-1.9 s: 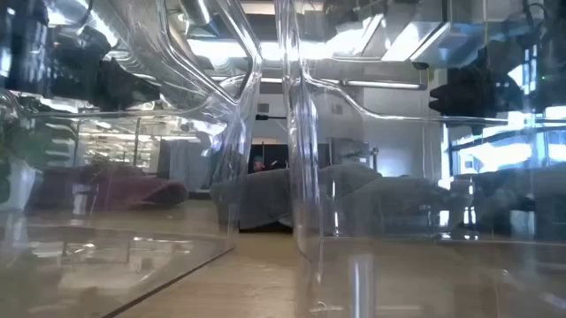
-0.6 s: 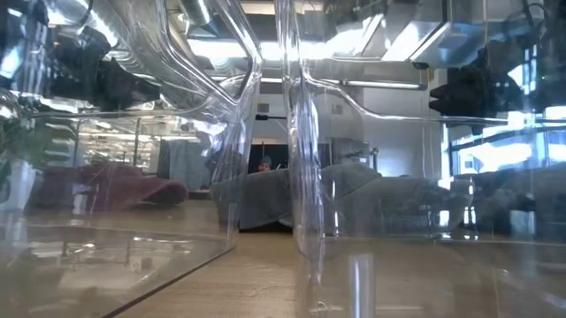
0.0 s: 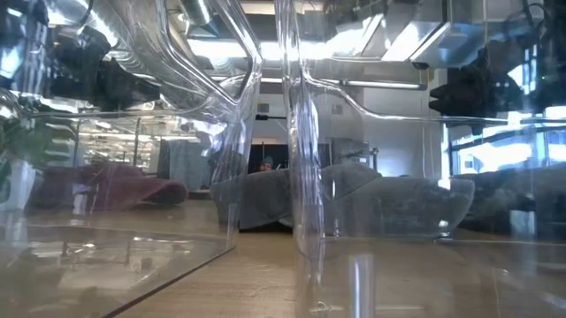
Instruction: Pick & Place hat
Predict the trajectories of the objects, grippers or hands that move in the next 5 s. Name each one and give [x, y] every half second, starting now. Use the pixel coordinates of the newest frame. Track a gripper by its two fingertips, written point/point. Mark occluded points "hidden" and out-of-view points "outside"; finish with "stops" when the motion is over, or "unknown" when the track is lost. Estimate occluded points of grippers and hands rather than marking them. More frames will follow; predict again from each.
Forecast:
black baseball cap: [526, 203] [526, 203] [526, 203] [526, 203] [526, 203] [526, 203] [526, 203] [526, 203] [521, 195] [509, 174] [507, 133]
gray baseball cap: [341, 201] [341, 201] [341, 201] [341, 201] [341, 201] [341, 201] [341, 201] [341, 201] [339, 201] [334, 201] [321, 200]
robot's right gripper: [431, 94]/[430, 104] [431, 94]/[430, 104] [431, 82]/[430, 96] [444, 19]/[435, 49] [408, 25]/[401, 54] [437, 57]/[416, 75] [485, 159]/[448, 160] [502, 237]/[460, 223] [477, 234]/[465, 229] [441, 187]/[439, 186] [376, 17]/[376, 18]

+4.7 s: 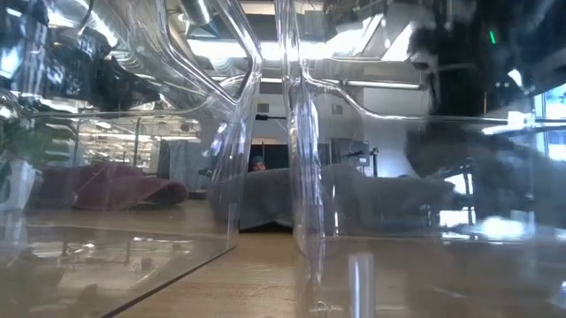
black baseball cap: [504, 166] [509, 111] [513, 57] [517, 2] [485, 14] [459, 42] [453, 74] [442, 88] [420, 97] [424, 110] [424, 110]
gray baseball cap: [333, 201] [313, 199] [294, 198] [274, 197] stops
clear plastic bin: [442, 168] [442, 168] [442, 168] [442, 168] [442, 168] [442, 168] [440, 168] [428, 168] [402, 163] stops
robot's right gripper: [417, 124]/[416, 124] outside outside outside outside outside outside outside outside outside outside

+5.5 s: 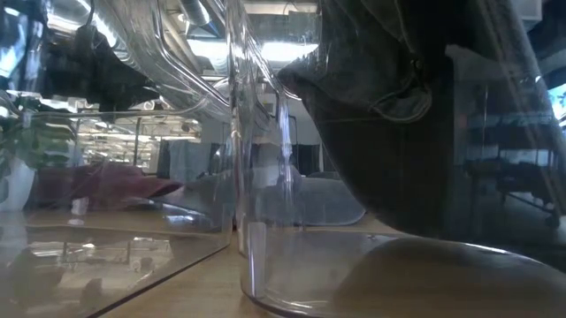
gray baseball cap: [274, 197] [274, 197] [274, 197] [274, 197] [274, 197] [274, 197] [271, 197] [266, 197] [237, 197] [212, 197] [207, 197]
blue-gray baseball cap: [332, 190] [332, 190] [332, 190] [332, 190] [332, 190] [332, 190] [332, 190] [332, 190] [332, 190] [321, 189] [314, 192]
robot's right gripper: [424, 17]/[421, 36] [351, 76]/[362, 83] [365, 101]/[378, 105] [379, 151]/[391, 152] [390, 178]/[401, 177] [417, 174]/[424, 172] [390, 158]/[401, 157] [425, 209]/[437, 208] [441, 217]/[442, 216] [420, 171]/[420, 171] [408, 86]/[408, 86]

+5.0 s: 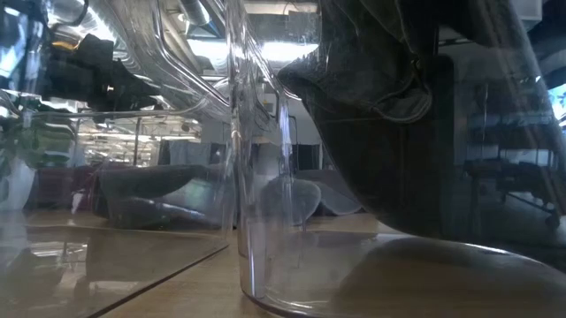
black baseball cap: [424, 110] [424, 110] [424, 110] [424, 110] [424, 110] [424, 110] [424, 110] [424, 116] [424, 125] stops
dark gray baseball cap: hidden hidden [389, 57] [385, 35] [381, 21] [385, 18] [402, 9] [402, 13] [394, 26] [389, 31] [389, 31]
robot's right gripper: [404, 77]/[404, 77] outside outside outside outside outside outside outside outside outside outside

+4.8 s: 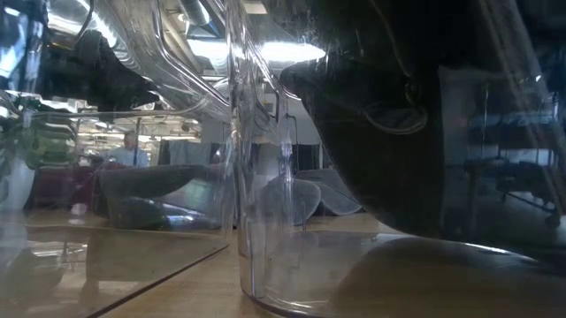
robot's left gripper: [160, 98]/[160, 88] [160, 98]/[160, 86] [160, 99]/[160, 87] [158, 103]/[161, 93] [158, 103]/[161, 93] [157, 102]/[160, 93] [157, 102]/[160, 93] [157, 102]/[160, 93] [157, 102]/[160, 93] [158, 107]/[162, 98] [158, 109]/[162, 99]
robot's right gripper: outside outside [301, 3]/[306, 11] [309, 87]/[315, 92] [333, 143]/[343, 151] [349, 154]/[364, 156] [356, 171]/[372, 172] [332, 173]/[345, 177] [324, 176]/[336, 181] [330, 191]/[344, 196] [328, 190]/[343, 196]

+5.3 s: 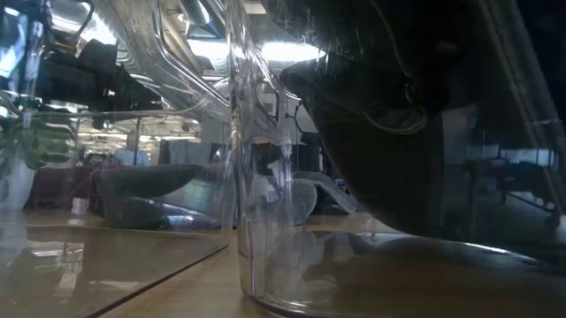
gray baseball cap: [203, 197] [203, 197] [203, 197] [203, 197] [205, 197] [215, 197] [208, 197] [202, 197] [194, 197] [184, 197] [184, 197]
dark gray baseball cap: [389, 31] [389, 31] [389, 31] [389, 31] [389, 30] [389, 25] [388, 22] [388, 20] stops
blue-gray baseball cap: [306, 192] [304, 192] [301, 192] [301, 192] [302, 191] [308, 185] [306, 184] [304, 183] [302, 182] [300, 176] [296, 155]
robot's right gripper: [328, 190]/[343, 196] [324, 188]/[338, 194] [318, 185]/[331, 191] [324, 188]/[326, 189] [326, 190]/[327, 190] [352, 194]/[351, 196] [347, 193]/[345, 195] [338, 191]/[336, 192] [326, 187]/[324, 189] [303, 164]/[303, 165] [297, 80]/[297, 80]

